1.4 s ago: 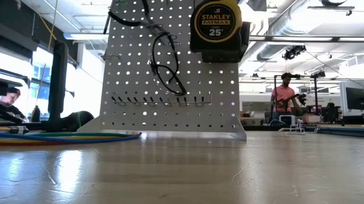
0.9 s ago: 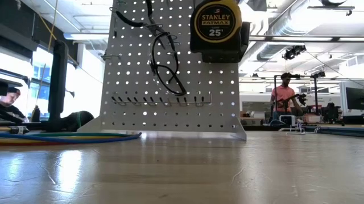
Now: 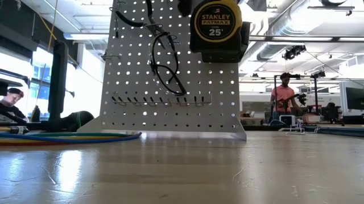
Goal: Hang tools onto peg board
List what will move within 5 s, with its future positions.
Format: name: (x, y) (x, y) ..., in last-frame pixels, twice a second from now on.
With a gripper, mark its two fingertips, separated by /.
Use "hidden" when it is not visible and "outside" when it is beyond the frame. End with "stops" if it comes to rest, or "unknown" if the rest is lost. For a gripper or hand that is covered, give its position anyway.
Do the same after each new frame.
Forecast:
black-handled pliers: (146, 22) (147, 22) (148, 23) (149, 24) (149, 25) (150, 25) (150, 25) (151, 25) (156, 24) (160, 23) (159, 24)
robot's left gripper: outside outside outside outside outside outside outside (130, 19)/(130, 19) (138, 25)/(138, 25) (144, 20)/(144, 20) (144, 17)/(144, 17)
robot's right gripper: outside (138, 6)/(138, 6) (148, 11)/(148, 11) (153, 12)/(153, 12) (159, 3)/(159, 3) outside outside outside outside outside outside

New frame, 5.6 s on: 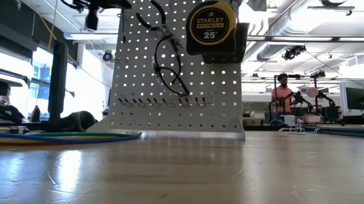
robot's left gripper: (133, 6)/(133, 6) (139, 10)/(139, 10) (140, 22)/(144, 8) (143, 29)/(149, 11) (148, 28)/(151, 18) (152, 18)/(152, 18) (151, 22)/(153, 15) (153, 17)/outside (152, 11)/outside (147, 34)/(153, 18) (151, 34)/(156, 20)

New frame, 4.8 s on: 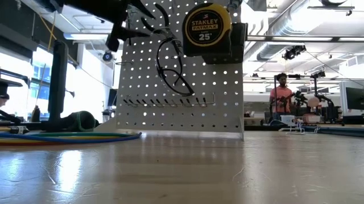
black-handled pliers: (162, 27) (163, 28) (164, 21) (167, 12) (163, 11) (152, 11) (143, 11) hidden hidden (39, 64) (92, 122)
black safety glasses: (173, 67) (174, 64) (177, 64) (181, 65) stops
robot's left gripper: (150, 34)/(156, 18) (153, 30)/(154, 28) (156, 17)/(157, 15) (157, 17)/(158, 15) (155, 16)/(155, 14) (147, 16)/(148, 14) (136, 9)/(137, 6) outside outside (52, 55)/(53, 52) (59, 58)/(63, 52)

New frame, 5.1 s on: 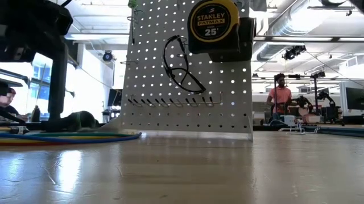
black-handled pliers: (99, 129) (107, 131) stops
robot's left gripper: (60, 59)/(64, 53) (75, 51)/(80, 42) (71, 60)/(81, 45) (86, 9)/outside outside outside outside outside outside outside outside

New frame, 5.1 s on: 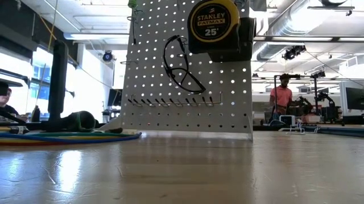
metal peg hook: hidden hidden hidden hidden (142, 18) (151, 30) (153, 27) (151, 29) (152, 32) (154, 29) (153, 27)
robot's left gripper: outside outside outside outside (140, 12)/(140, 12) (150, 29)/(150, 29) (153, 19)/(153, 19) (150, 22)/(150, 22) (150, 27)/(150, 27) (153, 25)/(153, 25) (154, 20)/(154, 20)

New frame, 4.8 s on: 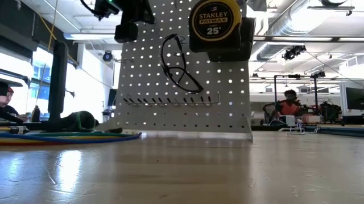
metal peg hook: (154, 26) (152, 27) (150, 30) (151, 33) (152, 35) (151, 36) (151, 39) (151, 42) stops
robot's left gripper: (154, 20)/(154, 20) (152, 22)/(152, 22) (149, 26)/(149, 26) (152, 29)/(152, 29) (152, 31)/(152, 31) (152, 31)/(153, 27) (148, 38)/(150, 27) (140, 38)/(144, 25) (139, 50)/(145, 37) (123, 66)/(135, 53) (54, 87)/(60, 74)

